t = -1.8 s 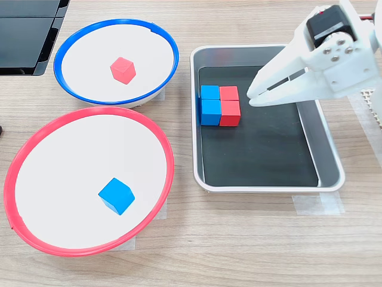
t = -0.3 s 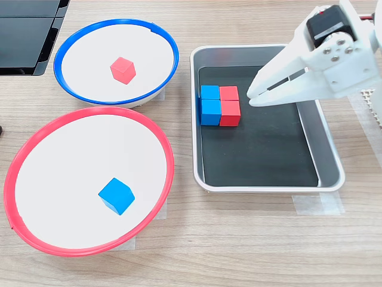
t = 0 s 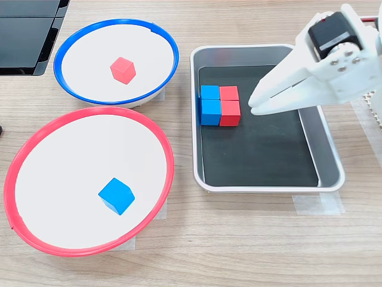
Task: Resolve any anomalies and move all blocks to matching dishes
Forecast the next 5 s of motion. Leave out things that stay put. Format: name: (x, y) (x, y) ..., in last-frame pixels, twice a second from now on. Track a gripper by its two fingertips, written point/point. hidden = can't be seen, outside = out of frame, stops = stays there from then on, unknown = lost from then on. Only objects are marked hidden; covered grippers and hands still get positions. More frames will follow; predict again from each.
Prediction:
red cube: (229, 98) (229, 98) (229, 98) (232, 106) (235, 114) (236, 114) (236, 114) (239, 113) (219, 109) (122, 110) (90, 177)
red cube: (230, 113) (230, 113) (230, 113) (235, 122) (241, 131) (241, 131) (241, 131) (244, 132) (246, 133) stops
blue cube: (210, 97) (210, 97) (210, 97) (212, 112) (214, 126) (214, 127) (215, 128) (216, 133) (217, 138) stops
blue cube: (211, 112) (211, 112) (211, 112) (214, 127) (217, 142) (218, 143) (218, 144) (218, 151) (218, 157) stops
gripper: (247, 99)/(247, 99) (232, 63)/(232, 63) (216, 78)/(216, 78) (207, 96)/(207, 96) (217, 110)/(217, 110) (225, 94)/(220, 89) (225, 102)/(212, 89) (233, 117)/(220, 105) (232, 111)/(231, 110) (103, 130)/(102, 129) (104, 166)/(95, 151)

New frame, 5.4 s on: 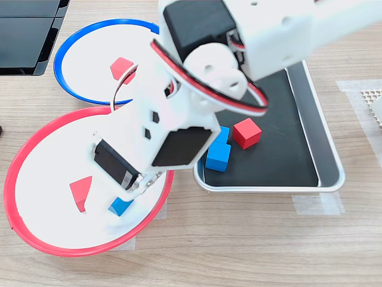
red cube: (123, 71) (123, 71) hidden hidden hidden hidden (123, 71) (122, 71) (120, 72) (119, 71) (110, 64)
blue cube: (116, 197) (108, 184) (92, 158) (89, 166) (90, 167) (95, 142) (110, 96) (146, 59) (141, 69) (141, 70) (141, 75)
gripper: (124, 189)/(110, 172) (133, 191)/(127, 185) (133, 160)/(132, 160) (113, 142)/(104, 129) (97, 163)/(85, 143) (93, 160)/(92, 158) (113, 81)/(113, 80) (149, 64)/(146, 60) (130, 53)/(117, 36) (123, 69)/(111, 57) (125, 81)/(115, 72)

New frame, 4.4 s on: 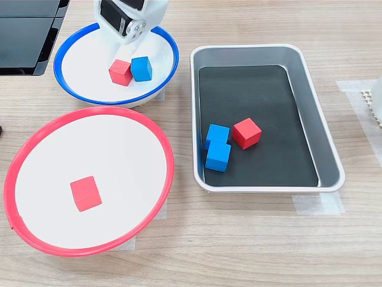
red cube: (86, 194) (86, 194) (86, 194) (85, 194) (81, 194) (72, 197) stops
red cube: (121, 72) (112, 66) (103, 59) (101, 91) (111, 181) (115, 188) stops
blue cube: (218, 157) (218, 157) (218, 157) (218, 157) (218, 157) (218, 157) (218, 157) (217, 157) (217, 158) (184, 131) (144, 98)
blue cube: (141, 69) (141, 74) (141, 78) (141, 81) hidden (140, 80) stops
gripper: (124, 64)/(112, 51) (122, 79)/(112, 69) (125, 83)/(124, 82) (105, 93)/(104, 92) (123, 149)/(110, 136) (201, 104)/(182, 92) (226, 139)/(207, 131) (232, 148)/(212, 139) (226, 156)/(208, 147) (233, 143)/(232, 143) (127, 62)/(127, 61)

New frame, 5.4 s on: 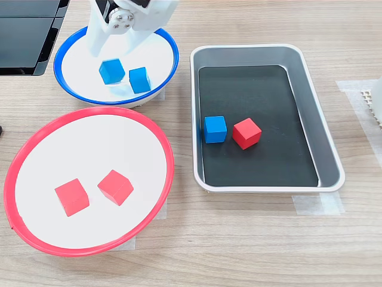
blue cube: (215, 130) (215, 130) (215, 130) (216, 129) (220, 126) (224, 123) (169, 68) (123, 44) (109, 64) (103, 72) (103, 72)
blue cube: (112, 71) (110, 83) (110, 83) (110, 83) (110, 83) (110, 83) (110, 83) (111, 83) stops
gripper: (112, 62)/(108, 50) (164, 50)/(158, 40) (210, 103)/(197, 98) (215, 117)/(196, 111) (219, 124)/(200, 120) (222, 126)/(221, 126) (182, 80)/(182, 79) (105, 38)/(105, 37) (112, 50)/(111, 36) (203, 74)/(199, 62) (243, 118)/(231, 99)

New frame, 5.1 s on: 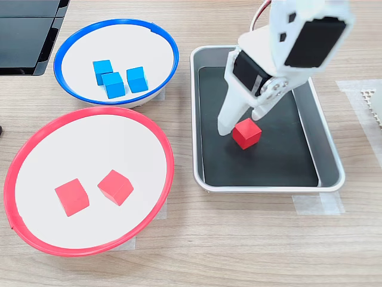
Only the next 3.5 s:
red cube: (72, 197) (72, 197) (72, 197) (72, 197) (80, 204) (87, 211) stops
red cube: (247, 133) (244, 132) (170, 128) (95, 123) (91, 154) (87, 184) stops
gripper: (245, 124)/(232, 107) (245, 136)/(242, 132) (171, 113)/(171, 111) (99, 132)/(98, 126) (112, 91)/(112, 90) (231, 70)/(231, 70) (245, 91)/(245, 91) (245, 92)/(245, 92)

